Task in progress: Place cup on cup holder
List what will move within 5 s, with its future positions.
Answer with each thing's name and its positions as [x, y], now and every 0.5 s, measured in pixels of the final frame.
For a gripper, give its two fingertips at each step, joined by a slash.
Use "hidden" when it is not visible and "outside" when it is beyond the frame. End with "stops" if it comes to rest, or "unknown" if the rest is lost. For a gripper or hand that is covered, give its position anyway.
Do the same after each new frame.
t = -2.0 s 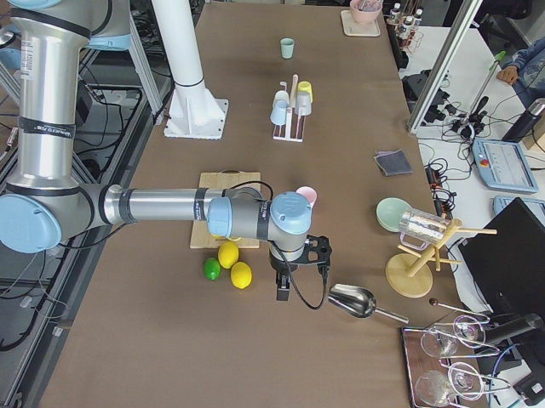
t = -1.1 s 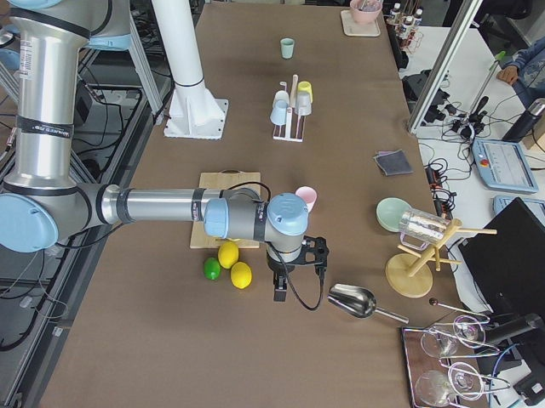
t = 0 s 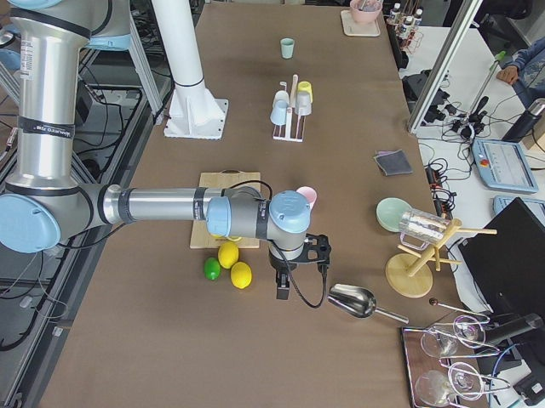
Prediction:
robot's left gripper: outside outside outside outside outside outside/[305, 1] outside/[316, 0] [315, 6]/[311, 14] [315, 18]/[310, 26] [313, 30]/[310, 38] [307, 40]/[304, 49]
robot's right gripper: [283, 263]/[283, 293] [284, 261]/[284, 291] [285, 257]/[286, 286] [293, 242]/[296, 269] [306, 213]/[313, 237] [306, 198]/[315, 219] [310, 190]/[323, 207] [322, 178]/[338, 192] [315, 177]/[333, 188] [305, 183]/[326, 192] [299, 186]/[320, 193]

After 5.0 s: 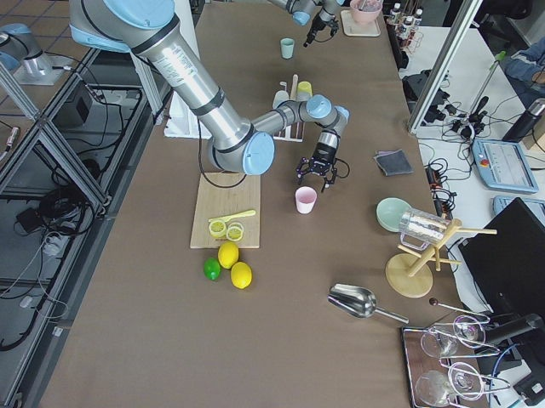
mint green cup: [287, 48] [287, 48] [287, 48] [287, 48] [287, 48] [287, 48] [287, 48] [287, 48] [286, 48] [285, 43] [291, 33]
robot's left gripper: [308, 39]/[305, 48] [303, 45]/[300, 53] [301, 47]/[298, 55] [298, 47]/[295, 56] [295, 47]/[292, 56] [293, 48]/[290, 57] [290, 49]/[287, 58] [289, 48]/[286, 57] [287, 49]/[285, 57] [284, 45]/[282, 51] [291, 35]/[286, 41]
robot's right gripper: [299, 186]/[320, 193] [298, 190]/[319, 197] [297, 193]/[318, 199] [296, 195]/[318, 201] [294, 198]/[316, 204] [293, 200]/[315, 206] [290, 202]/[312, 208] stops

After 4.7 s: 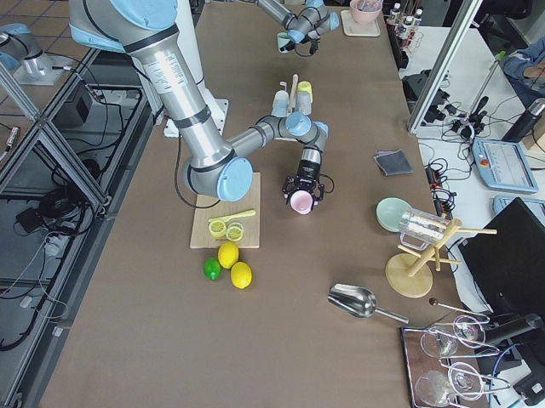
pink cup: [301, 201] [301, 202] [300, 202] [300, 202] [301, 202] [302, 202] [308, 200] [320, 193] [323, 182] [332, 170] [341, 159]
mint green cup: [284, 42] [294, 29] [304, 22] [315, 26] [319, 35] [319, 47] [318, 53] [309, 48] [288, 56] [286, 61] [283, 66]
robot's left gripper: [285, 42]/[282, 48] [296, 31]/[291, 37] [306, 20]/[300, 27] [319, 26]/[313, 34] [331, 35]/[324, 42] [329, 56]/[321, 62] [329, 57]/[319, 61] [322, 50]/[310, 54] [300, 57]/[288, 59] [293, 62]/[281, 65] [294, 66]/[282, 69]
robot's right gripper: [288, 206]/[311, 211] [288, 206]/[311, 212] [287, 207]/[310, 213] [288, 208]/[309, 213] [290, 209]/[310, 214] [291, 210]/[308, 214] [297, 208]/[315, 212] [310, 201]/[328, 206] [313, 184]/[331, 192] [325, 161]/[342, 168] [331, 155]/[349, 159]

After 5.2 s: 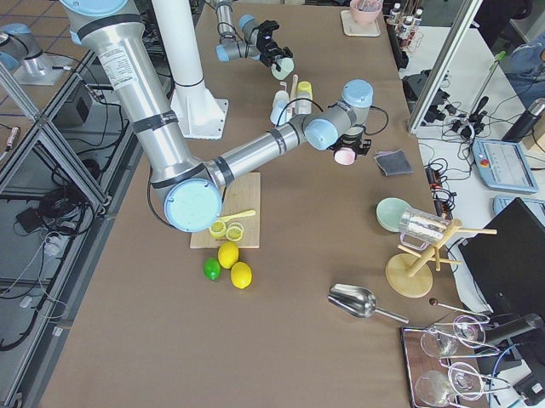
pink cup: [345, 153] [352, 135] [358, 116] [350, 104] [335, 94] [321, 84] [313, 91] [306, 99] [305, 102] [303, 106] [302, 108]
mint green cup: [282, 68] [283, 70] [284, 73] [285, 74] [285, 75] [285, 76] [283, 82] [282, 88] stops
robot's left gripper: [294, 68]/[283, 72] [296, 70]/[284, 74] [296, 72]/[284, 77] [296, 73]/[284, 77] [296, 74]/[285, 79] [297, 76]/[285, 80] [297, 76]/[285, 80] [297, 75]/[282, 81] [299, 72]/[283, 78] [316, 60]/[301, 69] [335, 51]/[323, 62]
robot's right gripper: [336, 154]/[354, 157] [343, 136]/[360, 140] [348, 116]/[366, 120] [341, 97]/[358, 102] [317, 77]/[333, 84] [312, 81]/[327, 88] [307, 89]/[322, 94] [304, 91]/[319, 95] [300, 94]/[315, 98] stops

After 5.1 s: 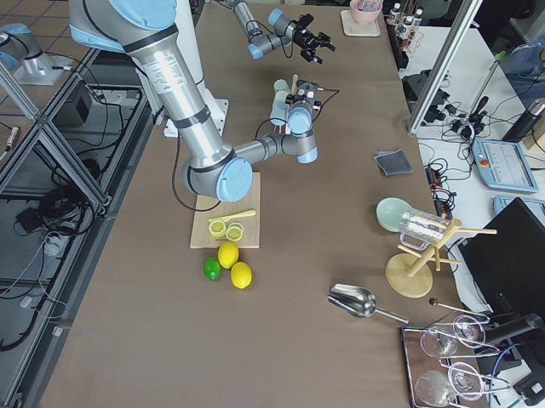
robot's left gripper: [336, 52]/[324, 64] [346, 48]/[336, 62] [348, 44]/[339, 58] [348, 27]/[339, 41] [340, 11]/[334, 25] [319, 3]/[316, 14] outside/[302, 0] outside outside outside outside
robot's right gripper: [298, 95]/[313, 99] [296, 95]/[316, 100] [296, 95]/[316, 100] [303, 93]/[323, 101] [322, 92]/[341, 104] [343, 97]/[358, 115] [338, 135]/[346, 153] [316, 177]/[322, 196] [316, 209]/[318, 232] [305, 252]/[300, 278] [294, 267]/[283, 293]

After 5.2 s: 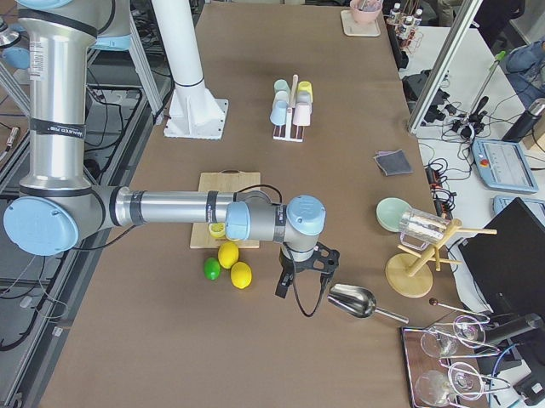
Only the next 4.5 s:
robot's right gripper: [294, 265]/[282, 292] [295, 256]/[290, 285] [289, 271]/[285, 301] [288, 274]/[284, 304] stops

